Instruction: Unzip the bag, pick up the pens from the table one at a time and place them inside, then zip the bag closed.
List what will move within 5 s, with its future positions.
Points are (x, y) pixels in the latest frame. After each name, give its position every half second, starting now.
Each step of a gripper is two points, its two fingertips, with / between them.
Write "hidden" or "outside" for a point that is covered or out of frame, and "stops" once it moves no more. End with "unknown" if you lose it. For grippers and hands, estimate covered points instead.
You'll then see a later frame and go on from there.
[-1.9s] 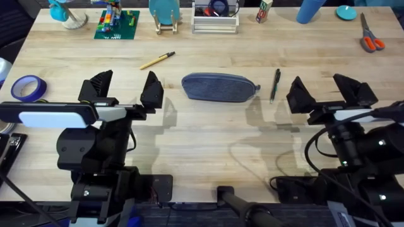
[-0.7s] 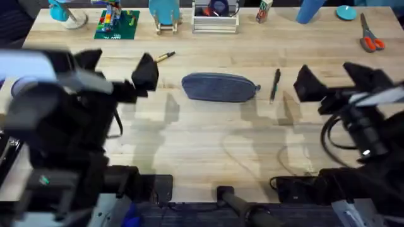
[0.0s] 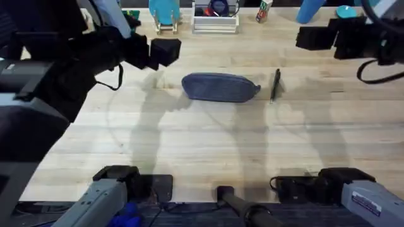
robot's left gripper: (141, 23)/(174, 37) (152, 26)/(182, 45) (165, 38)/(190, 61) (183, 47)/(196, 78) (184, 53)/(193, 82) (189, 63)/(195, 89) (190, 66)/(196, 91) (198, 68)/(201, 94) (200, 81)/(200, 81) stops
robot's right gripper: (302, 35)/(338, 33) (299, 36)/(333, 35) (298, 38)/(333, 37) (298, 38)/(333, 37) (298, 38)/(333, 37) (298, 38)/(333, 37) (298, 39)/(332, 38) (298, 41)/(332, 39) (297, 41)/(332, 39) (297, 41)/(332, 40) (293, 59)/(327, 53)

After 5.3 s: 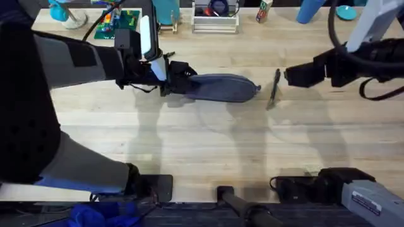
robot's right gripper: (287, 71)/(317, 58) (283, 80)/(309, 62) (279, 83)/(302, 67) (286, 85)/(311, 66) (294, 80)/(312, 54) (279, 88)/(285, 62) (277, 90)/(282, 63) (280, 90)/(284, 64) (280, 95)/(283, 69) (280, 101)/(280, 74) (275, 101)/(275, 72)

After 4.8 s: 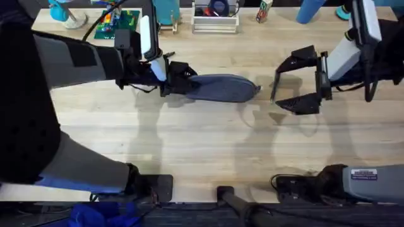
robot's right gripper: (277, 101)/(277, 72) (273, 101)/(272, 73) (266, 100)/(265, 73) (264, 101)/(263, 74) (263, 103)/(261, 77) (261, 105)/(257, 79) (258, 105)/(255, 80) (257, 98)/(255, 85) (256, 91)/(256, 91) stops

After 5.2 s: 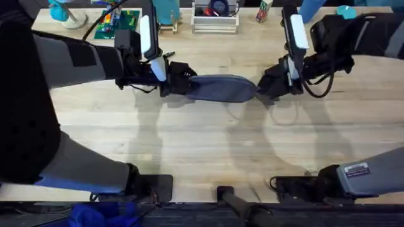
robot's right gripper: (257, 90)/(257, 90) (260, 85)/(260, 85) (258, 81)/(258, 80) (252, 75)/(252, 74) (240, 71)/(240, 71) (228, 69)/(228, 69) (218, 71)/(218, 71) (206, 73)/(206, 73) (197, 73)/(197, 73) (196, 75)/(196, 74) (207, 89)/(200, 61)

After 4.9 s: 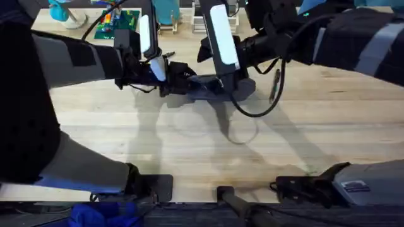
robot's left gripper: (200, 81)/(200, 81) (200, 81)/(200, 82) (198, 75)/(201, 92) (194, 66)/(199, 93) (191, 71)/(197, 99) stops
robot's right gripper: (204, 84)/(199, 64) (211, 92)/(203, 60) (211, 91)/(204, 60) (214, 81)/(216, 49) (218, 82)/(226, 53) (230, 77)/(243, 52) (232, 83)/(245, 60) (232, 85)/(244, 67) (236, 76)/(236, 76) stops

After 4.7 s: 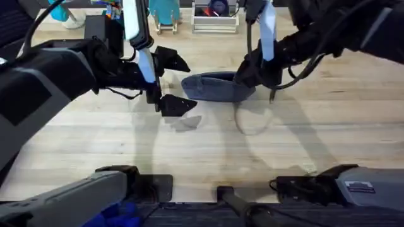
robot's left gripper: (190, 72)/(197, 100) (190, 72)/(197, 100) (190, 72)/(197, 100) (190, 72)/(197, 100) (190, 72)/(197, 100) (190, 72)/(197, 100) (190, 72)/(197, 100) (190, 72)/(197, 100) (187, 60)/(196, 88) (184, 44)/(195, 74) (184, 42)/(194, 72)
robot's right gripper: (234, 78)/(234, 78) (233, 77)/(233, 77) (230, 77)/(230, 77) (228, 81)/(228, 81) (227, 83)/(227, 80) (225, 94)/(229, 70) (225, 94)/(229, 70) (226, 88)/(232, 64) (247, 59)/(264, 41) (265, 43)/(286, 48) (265, 44)/(286, 52)

